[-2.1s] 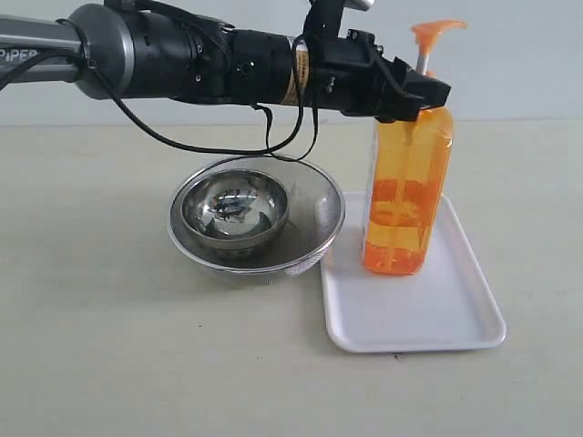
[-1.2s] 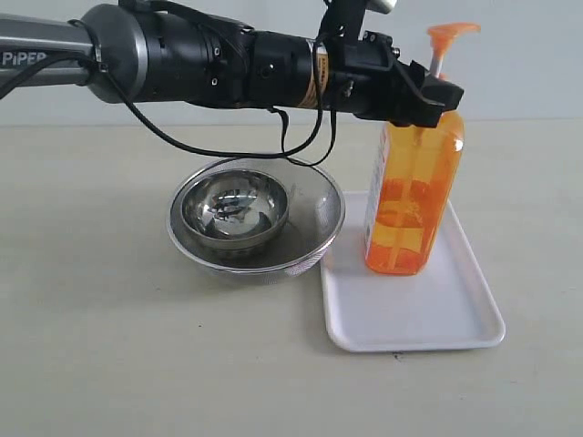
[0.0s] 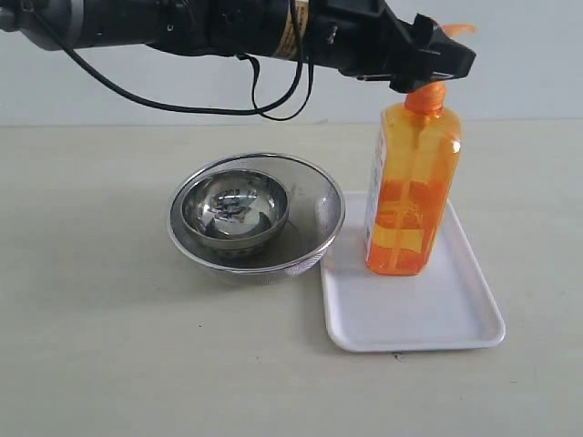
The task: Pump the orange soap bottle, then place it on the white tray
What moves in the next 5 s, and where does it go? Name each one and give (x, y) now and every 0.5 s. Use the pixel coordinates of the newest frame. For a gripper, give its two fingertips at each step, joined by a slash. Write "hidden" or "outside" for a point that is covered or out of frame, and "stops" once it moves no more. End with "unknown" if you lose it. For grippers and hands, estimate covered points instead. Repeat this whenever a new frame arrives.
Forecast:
robot's left gripper: (419, 42)/(469, 64) (383, 27)/(424, 35) outside outside outside outside outside outside outside outside outside

